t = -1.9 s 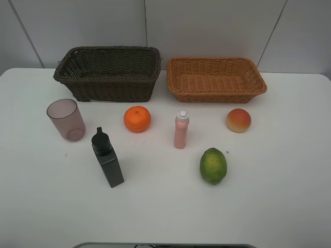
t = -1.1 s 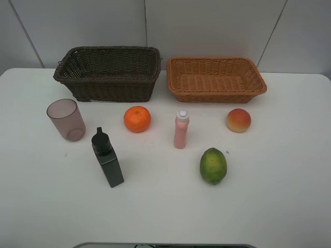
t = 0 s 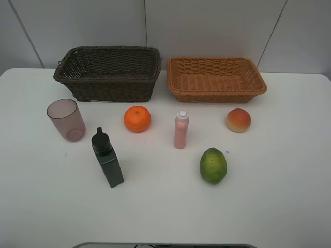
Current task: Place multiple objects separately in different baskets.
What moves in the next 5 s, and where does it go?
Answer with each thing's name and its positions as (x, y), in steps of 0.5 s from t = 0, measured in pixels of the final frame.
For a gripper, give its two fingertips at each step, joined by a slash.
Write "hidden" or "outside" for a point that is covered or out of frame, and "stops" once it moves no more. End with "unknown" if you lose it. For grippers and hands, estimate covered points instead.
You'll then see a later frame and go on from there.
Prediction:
gripper: outside outside (296, 88)/(330, 90) (250, 101)/(289, 102) (230, 103)/(264, 102) (225, 111)/(257, 109) (224, 116)/(256, 114) (224, 119)/(256, 117) (224, 122)/(256, 119) (224, 125)/(254, 121) (229, 125)/(251, 122)

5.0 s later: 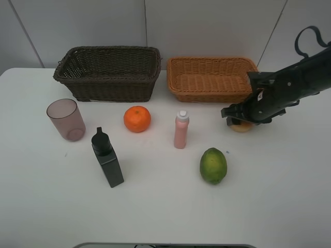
red-yellow peach: (241, 120) (247, 116) (260, 106) (266, 77) (248, 57) (227, 69) (226, 73) (223, 81) stops
gripper: (229, 125)/(251, 122) (233, 120)/(258, 118) (245, 110)/(272, 108) (249, 83)/(281, 78) (234, 63)/(261, 58) (215, 74)/(238, 71) (215, 78)/(236, 75) (209, 78)/(238, 77) (208, 67)/(240, 65) (205, 81)/(240, 79) (201, 112)/(240, 111)

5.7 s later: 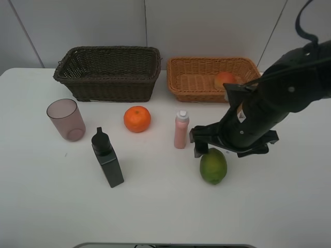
green mango: (213, 166) (213, 166) (214, 166) (216, 166) (218, 162) (222, 150) (231, 94) (220, 70) (209, 64) (199, 73) (193, 77)
gripper: (197, 157)/(239, 157) (195, 167)/(236, 165) (195, 174)/(232, 172) (200, 174)/(231, 172) (202, 170)/(232, 166) (205, 160)/(236, 154) (216, 102)/(246, 99) (206, 77)/(232, 75) (196, 70)/(220, 67) (187, 76)/(211, 74) (181, 74)/(210, 73)

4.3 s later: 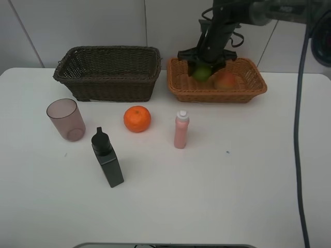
green mango: (202, 71) (195, 75) (191, 79) (191, 79) (191, 79) hidden hidden hidden hidden hidden hidden
gripper: (190, 75)/(213, 73) (182, 77)/(209, 75) (180, 70)/(213, 69) (179, 73)/(215, 70) (175, 98)/(217, 92) (167, 105)/(210, 102) (164, 117)/(208, 116) (161, 126)/(205, 123) (161, 132)/(201, 129) (168, 134)/(193, 132) (173, 133)/(188, 132)

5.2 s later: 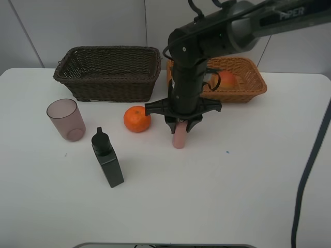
pink bottle with white cap: (181, 130) (177, 112) (161, 68) (144, 50) (131, 57) (126, 61) (131, 69) (138, 79) (138, 79) (138, 79) hidden
gripper: (173, 133)/(188, 132) (168, 116)/(184, 114) (152, 71)/(168, 68) (136, 52)/(151, 50) (124, 60)/(138, 58) (119, 63)/(133, 61) (115, 61)/(139, 58) (112, 58)/(147, 53) (123, 50)/(159, 43) (132, 57)/(169, 52) (129, 84)/(167, 77)

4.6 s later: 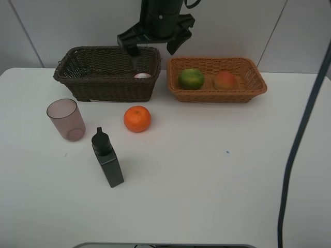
gripper: (134, 59)/(172, 54) (129, 87)/(167, 80) (123, 115)/(162, 105) (119, 118)/(157, 108) (116, 120)/(154, 110) (117, 122)/(154, 112) (118, 125)/(154, 115) (120, 128)/(153, 118) (123, 127)/(150, 118) (123, 127)/(150, 118) (124, 120)/(152, 112)

